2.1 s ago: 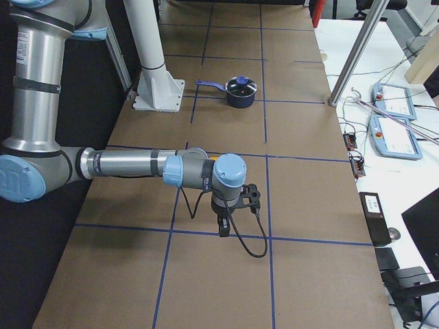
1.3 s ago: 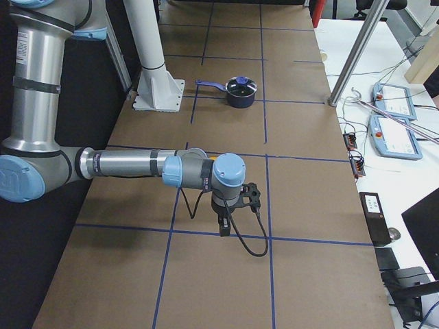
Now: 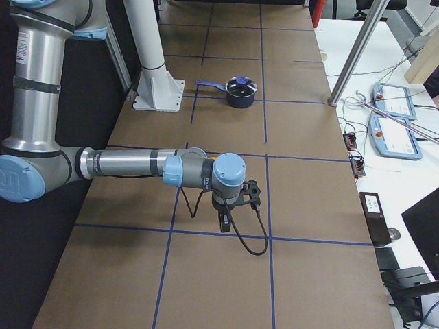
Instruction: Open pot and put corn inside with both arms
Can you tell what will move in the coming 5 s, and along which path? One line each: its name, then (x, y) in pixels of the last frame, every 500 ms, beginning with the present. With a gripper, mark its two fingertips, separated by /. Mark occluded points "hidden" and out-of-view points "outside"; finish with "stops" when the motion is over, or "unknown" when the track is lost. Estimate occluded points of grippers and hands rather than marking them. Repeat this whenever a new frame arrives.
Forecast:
glass lid with blue knob: (241, 85) (241, 85) (241, 85) (241, 85) (241, 85) (241, 85) (241, 85) (243, 79) (242, 73) (239, 67) (237, 60)
robot's left gripper: outside/(243, 4) (246, 14)/(245, 19) (235, 45)/(236, 52) (238, 64)/(241, 73) (238, 73)/(243, 83) (239, 76)/(244, 86) (238, 79)/(243, 89) (239, 81)/(242, 88) (240, 62)/(243, 68) (235, 51)/(235, 57) (235, 57)/(235, 63)
robot's right gripper: (220, 204)/(223, 228) (222, 197)/(226, 221) stops

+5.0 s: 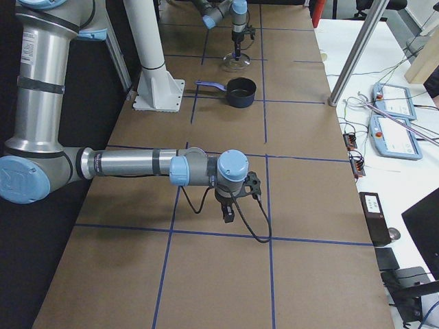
yellow corn cob: hidden hidden (222, 162) (222, 162) (222, 162) (224, 152) (227, 139) (231, 120) (240, 89) stops
robot's left gripper: (235, 57)/(235, 63) (234, 57)/(235, 64) (236, 47)/(238, 54) (239, 33)/(240, 40) stops
robot's right gripper: (221, 194)/(226, 217) (227, 185)/(231, 206) (232, 161)/(232, 181) (227, 151)/(224, 168) (222, 156)/(221, 171) (222, 160)/(221, 170) (224, 143)/(223, 150) (237, 96)/(236, 102) (241, 84)/(240, 89) (242, 83)/(241, 88) (242, 80)/(238, 93)

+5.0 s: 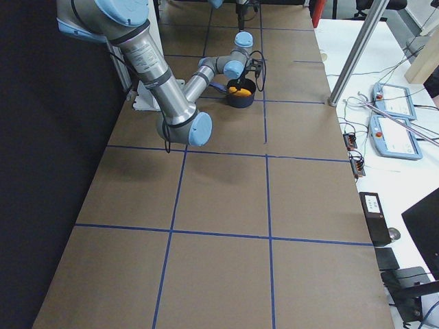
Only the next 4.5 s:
robot's left gripper: (238, 31)/(238, 37) (242, 20)/(240, 26) (249, 0)/(247, 6) outside outside/(249, 2) stops
robot's right gripper: (242, 80)/(238, 93) (238, 114)/(235, 129) (230, 163)/(232, 183) (224, 196)/(227, 219) (223, 201)/(226, 224) (223, 196)/(227, 219) (223, 195)/(228, 218) (219, 192)/(223, 215) stops

